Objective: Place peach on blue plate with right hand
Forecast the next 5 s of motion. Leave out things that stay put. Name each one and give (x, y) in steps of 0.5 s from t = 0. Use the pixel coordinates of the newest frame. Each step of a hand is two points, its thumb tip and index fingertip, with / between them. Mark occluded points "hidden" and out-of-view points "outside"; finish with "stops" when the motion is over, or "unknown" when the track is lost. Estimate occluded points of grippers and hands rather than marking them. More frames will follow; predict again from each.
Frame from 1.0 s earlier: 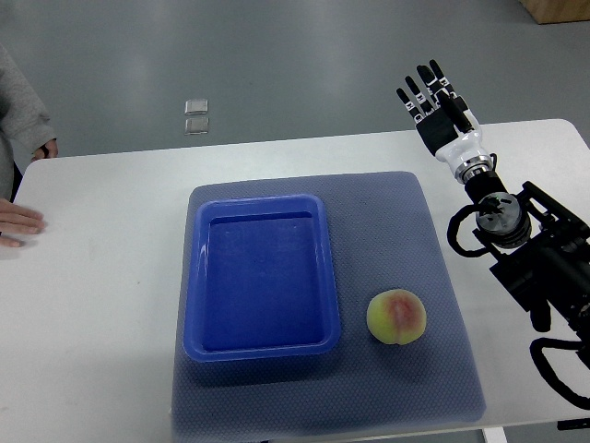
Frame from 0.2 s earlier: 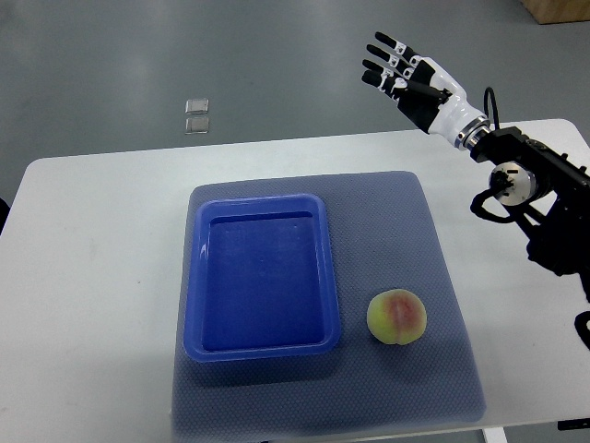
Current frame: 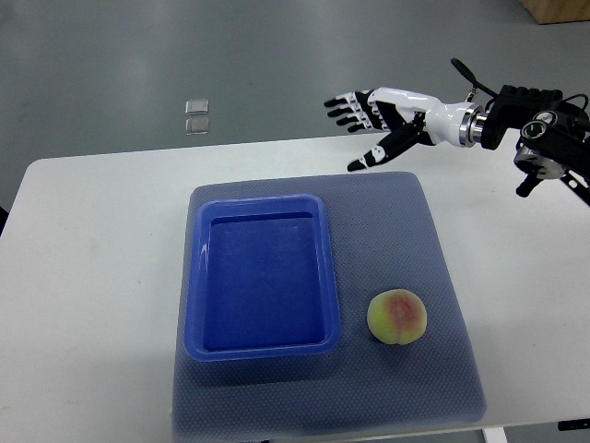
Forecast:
yellow-red peach: (396, 317) (396, 317) (396, 317) (396, 317) (396, 317) (396, 317) (396, 313) (392, 281) (377, 180) (320, 144) (289, 193)
right robot hand: (349, 168)/(325, 104) (426, 227)/(370, 179) (423, 274)/(367, 223) (418, 315)/(364, 261) (415, 335)/(365, 279) (411, 346)/(365, 288) (408, 346)/(366, 292) (397, 307)/(362, 264) (382, 208)/(344, 162) (325, 173)/(288, 129) (297, 218)/(260, 173)

